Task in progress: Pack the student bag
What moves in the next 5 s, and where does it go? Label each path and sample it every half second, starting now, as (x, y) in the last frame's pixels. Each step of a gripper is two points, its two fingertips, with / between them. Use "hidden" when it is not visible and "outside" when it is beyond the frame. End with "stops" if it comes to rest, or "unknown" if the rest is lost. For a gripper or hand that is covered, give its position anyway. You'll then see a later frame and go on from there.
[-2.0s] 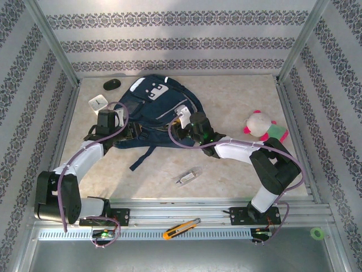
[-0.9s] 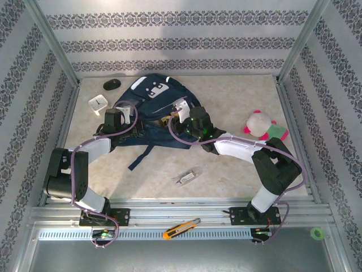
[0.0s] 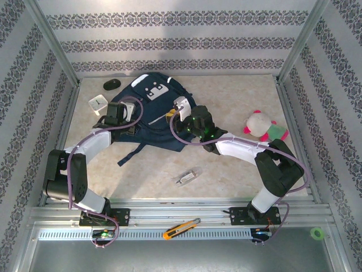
navy blue backpack: (154, 113) (155, 113) (155, 112) (153, 112) (152, 112) (152, 112) (153, 114) (154, 118) (155, 120) stops
robot's left gripper: (132, 124)/(132, 124) (138, 132)/(138, 132) (149, 138)/(149, 138) (168, 139)/(169, 140) (160, 125)/(168, 134) (153, 122)/(157, 139) (158, 126)/(158, 126) (162, 129)/(163, 129) stops
robot's right gripper: (168, 114)/(171, 112) (179, 122)/(188, 123) (176, 129)/(181, 133) (175, 125)/(179, 128) (180, 117)/(184, 121) (186, 126)/(192, 127) (186, 136)/(191, 136) (170, 137)/(177, 137) (172, 130)/(176, 130) (180, 129)/(180, 129) (186, 129)/(186, 129)

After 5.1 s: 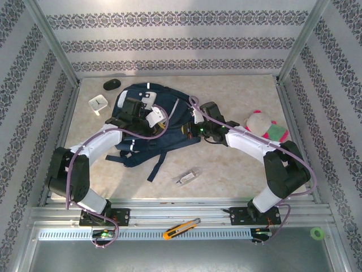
navy blue backpack: (155, 122) (156, 123) (161, 122) (168, 121) (171, 122) (170, 122) (169, 123) stops
robot's left gripper: (163, 128)/(164, 129) (136, 133)/(148, 132) (130, 141)/(142, 137) (139, 116)/(151, 114) (156, 129)/(162, 143) (166, 140)/(166, 141) (157, 138)/(157, 138) (159, 139)/(160, 140) (160, 139)/(160, 140) (161, 139)/(161, 139) (157, 139)/(157, 140)
robot's right gripper: (185, 129)/(185, 129) (192, 136)/(192, 136) (181, 151)/(181, 151) (175, 153)/(175, 153) (173, 152)/(173, 152) (177, 147)/(177, 147) (196, 139)/(196, 139) (172, 149)/(177, 149) (166, 147)/(172, 146) (170, 145)/(170, 145) (190, 138)/(190, 138)

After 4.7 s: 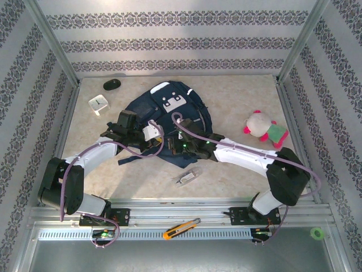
robot's left gripper: (161, 139)/(161, 139) (155, 139)/(156, 140) (159, 140)/(162, 145) (152, 130)/(159, 145) (155, 126)/(156, 145) (158, 134)/(156, 151) (158, 135)/(158, 146) (161, 130)/(161, 130) (162, 127)/(162, 127) stops
robot's right gripper: (172, 144)/(172, 144) (191, 142)/(191, 142) (174, 144)/(180, 144) (180, 138)/(187, 141) (183, 142)/(191, 145) (183, 142)/(191, 145) (183, 142)/(191, 145) (183, 139)/(190, 141) (170, 142)/(179, 143) (177, 141)/(178, 141) (185, 139)/(185, 139)

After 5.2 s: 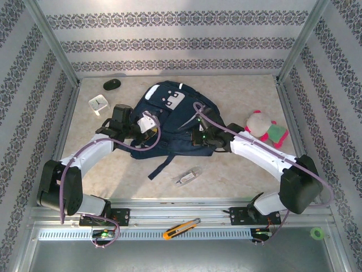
navy blue backpack: (173, 121) (171, 124) (171, 124) (171, 125) (171, 125) (171, 125) (170, 126) (170, 127) (170, 127) (169, 127) (165, 128)
robot's left gripper: (156, 130)/(156, 130) (175, 134)/(177, 146) (180, 139)/(180, 140) (179, 140)/(180, 141) (174, 137)/(177, 147) (172, 140)/(172, 142) (173, 142)/(174, 143) (172, 141)/(173, 143) (174, 136)/(178, 149) (183, 137)/(185, 144) (174, 142)/(174, 142)
robot's right gripper: (194, 138)/(194, 138) (182, 144)/(182, 144) (187, 140)/(187, 140) (188, 141)/(188, 141) (186, 143)/(186, 143) (184, 144)/(184, 144) (179, 144)/(179, 144) (196, 140)/(196, 140) (193, 142)/(193, 142) (195, 143)/(195, 143) (202, 137)/(202, 137)

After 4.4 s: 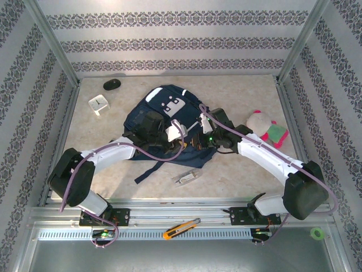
navy blue backpack: (170, 127) (166, 128) (163, 128) (160, 130) (158, 131) (157, 132) (157, 132) (156, 132) (156, 133) (157, 133) (154, 135)
robot's left gripper: (183, 136)/(185, 144) (177, 142)/(178, 143) (156, 138)/(159, 147) (176, 134)/(182, 148) (176, 144)/(176, 144) (171, 146)/(172, 146) (171, 145)/(171, 146) (166, 142)/(166, 142) (176, 138)/(179, 151) (178, 144)/(178, 145) (171, 145)/(171, 146)
robot's right gripper: (194, 142)/(194, 142) (199, 139)/(199, 139) (196, 139)/(196, 139) (195, 141)/(195, 141) (195, 143)/(195, 143) (188, 147)/(190, 147) (187, 149)/(187, 149) (191, 142)/(191, 142) stops

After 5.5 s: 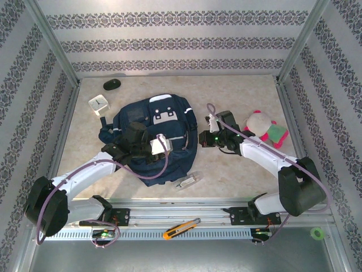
robot's left gripper: (169, 150)/(169, 151) (165, 137)/(170, 153) (164, 133)/(168, 150) (166, 134)/(170, 152) (168, 135)/(168, 136) (163, 133)/(163, 134) (163, 133)/(163, 134) (164, 131)/(164, 132) (164, 131)/(164, 132) (162, 131)/(166, 141) (173, 140)/(174, 144)
robot's right gripper: (199, 139)/(199, 139) (187, 142)/(193, 143) (179, 143)/(184, 146) (178, 137)/(178, 137) (178, 128)/(182, 131) (180, 144)/(185, 141) (175, 144)/(175, 144) (173, 144)/(173, 144) (175, 143)/(175, 143) (178, 147)/(178, 147) (177, 147)/(177, 147)

